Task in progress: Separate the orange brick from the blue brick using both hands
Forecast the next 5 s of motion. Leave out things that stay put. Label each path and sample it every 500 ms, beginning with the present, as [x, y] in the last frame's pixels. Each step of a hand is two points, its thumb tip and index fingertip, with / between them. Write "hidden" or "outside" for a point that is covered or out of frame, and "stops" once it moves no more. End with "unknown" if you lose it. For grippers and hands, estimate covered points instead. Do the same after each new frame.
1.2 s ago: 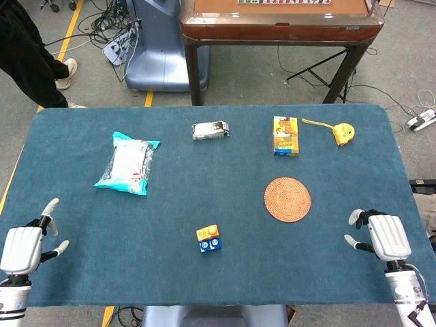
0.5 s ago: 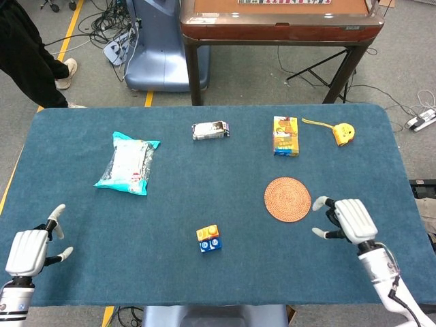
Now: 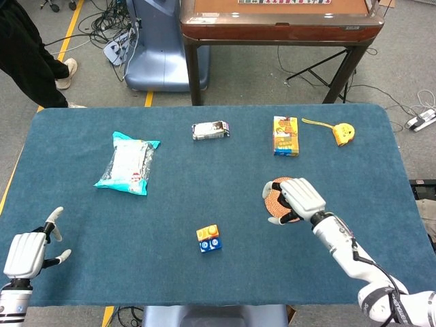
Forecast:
orange brick: [207, 233] [207, 233] [207, 233] [207, 233] [207, 233] [207, 233] [207, 233] [207, 231] [216, 214] [223, 191] [219, 179]
blue brick: [210, 242] [210, 242] [210, 242] [210, 242] [210, 242] [210, 242] [209, 242] [209, 240] [216, 224] [220, 200] [215, 187]
left robot hand: [69, 251]/[62, 208] [70, 251]/[63, 208] [70, 253]/[62, 210] [69, 254]/[61, 212] [69, 256]/[60, 214] [68, 257]/[60, 215] [67, 258]/[59, 216] [69, 256]/[60, 214] [86, 243]/[77, 201] [125, 220]/[118, 182] [160, 206]/[157, 171]
right robot hand: [269, 219]/[264, 197] [249, 230]/[242, 209] [235, 236]/[228, 216] [226, 239]/[218, 219] [218, 240]/[211, 220] [213, 240]/[206, 222] [209, 240]/[205, 224] [209, 237]/[206, 224] [218, 222]/[216, 207] [224, 200]/[223, 183] [220, 188]/[220, 171]

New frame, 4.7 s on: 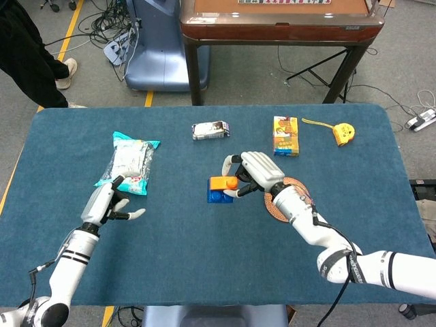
orange brick: [223, 183] [216, 177] [208, 177] [200, 180] [196, 182] [199, 182] [208, 181] [232, 196] [245, 178] [254, 167] [254, 167]
blue brick: [219, 191] [212, 185] [203, 186] [195, 190] [190, 192] [188, 192] [187, 196] [186, 212] [198, 217] [205, 220] [205, 220]
left robot hand: [144, 210]/[138, 174] [171, 204]/[170, 168] [181, 205]/[179, 170] [186, 205]/[184, 172] [187, 205]/[183, 178] [186, 205]/[182, 178] [184, 208]/[181, 183] [182, 223]/[181, 198] [179, 223]/[180, 187] [131, 218]/[127, 177] [66, 231]/[59, 195]
right robot hand: [224, 191]/[224, 174] [217, 186]/[217, 169] [208, 186]/[208, 169] [201, 189]/[200, 172] [196, 191]/[196, 174] [199, 190]/[199, 173] [209, 189]/[209, 172] [232, 204]/[232, 189] [236, 211]/[227, 168] [272, 206]/[264, 169] [328, 217]/[326, 180]

